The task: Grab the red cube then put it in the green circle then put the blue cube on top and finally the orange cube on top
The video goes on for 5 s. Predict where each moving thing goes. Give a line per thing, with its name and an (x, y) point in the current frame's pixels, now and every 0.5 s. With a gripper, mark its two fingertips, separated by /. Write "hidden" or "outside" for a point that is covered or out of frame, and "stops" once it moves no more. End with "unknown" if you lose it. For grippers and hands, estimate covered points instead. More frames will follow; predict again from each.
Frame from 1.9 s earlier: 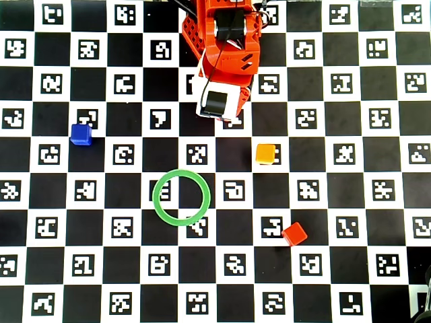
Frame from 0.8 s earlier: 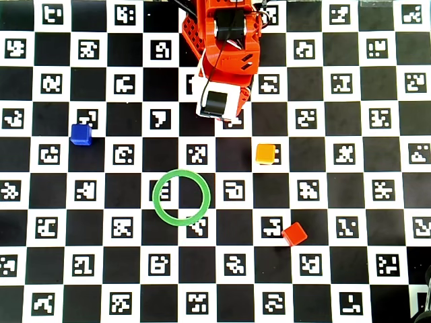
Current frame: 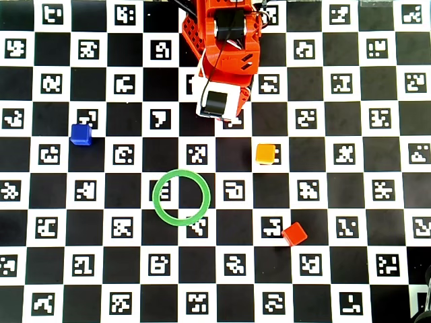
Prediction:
robot gripper: (226, 118)/(223, 114) (226, 118)/(223, 114) (226, 118)/(223, 114) (227, 118)/(224, 114) (231, 117)/(227, 111) (260, 135)/(249, 120) (303, 193)/(283, 160) (323, 234)/(301, 197) (321, 248)/(301, 213) (317, 254)/(298, 221) (315, 258)/(296, 225)

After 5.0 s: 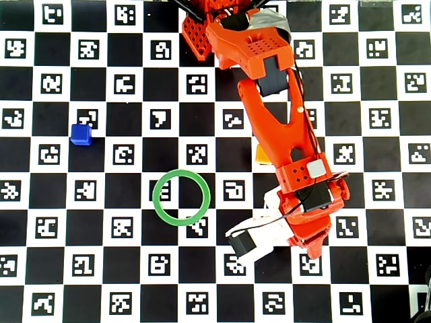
robot gripper: (315, 258)/(296, 225) (310, 256)/(292, 225) (300, 244)/(291, 225) (299, 237)/(289, 219) (295, 229)/(286, 211) (243, 218)/(239, 197) (198, 204)/(197, 183) (190, 202)/(190, 182) (184, 211)/(184, 191) stops

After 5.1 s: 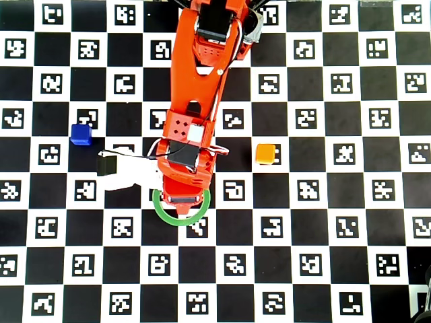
robot gripper: (182, 213)/(182, 194) (183, 212)/(183, 192) (183, 211)/(183, 191) (182, 224)/(183, 189) (178, 229)/(180, 186) (157, 217)/(160, 172) (127, 199)/(130, 152) (97, 181)/(100, 133) (73, 168)/(75, 121) (70, 166)/(69, 121) (82, 166)/(77, 122)

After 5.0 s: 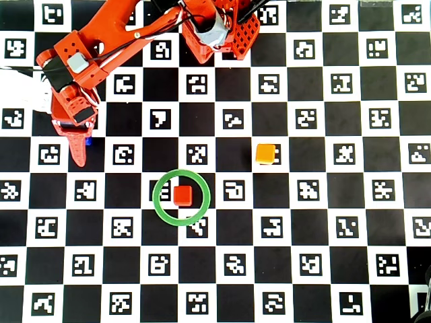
blue cube: (82, 135) (82, 135) (82, 135) (82, 135) (82, 134) (88, 130) (97, 124) hidden hidden hidden hidden
robot gripper: (82, 166)/(77, 122) (81, 163)/(77, 123) (80, 159)/(77, 124) (79, 155)/(77, 124) (79, 150)/(78, 125) (85, 145)/(87, 121) (97, 143)/(102, 118) (119, 154)/(124, 131) (151, 176)/(154, 155) (176, 196)/(178, 175) (187, 205)/(188, 184)

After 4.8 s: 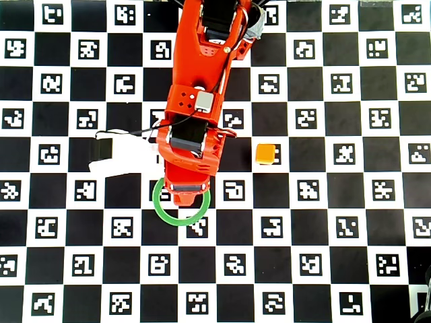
robot gripper: (187, 205)/(188, 183) (187, 205)/(188, 184) (188, 205)/(189, 184) (186, 206)/(186, 185) (185, 207)/(185, 186) (184, 207)/(185, 186) (184, 209)/(185, 186) (184, 210)/(185, 186) (184, 222)/(185, 186) (183, 228)/(184, 183) (184, 219)/(185, 173)

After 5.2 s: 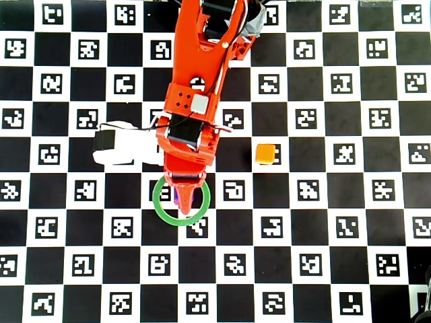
robot gripper: (185, 214)/(187, 168) (209, 194)/(211, 147) (254, 179)/(252, 133) (261, 179)/(259, 134) (267, 179)/(267, 135) (274, 180)/(274, 136) (267, 184)/(270, 142) (264, 185)/(268, 146) (264, 179)/(268, 147) (265, 173)/(268, 148) (266, 172)/(268, 149)

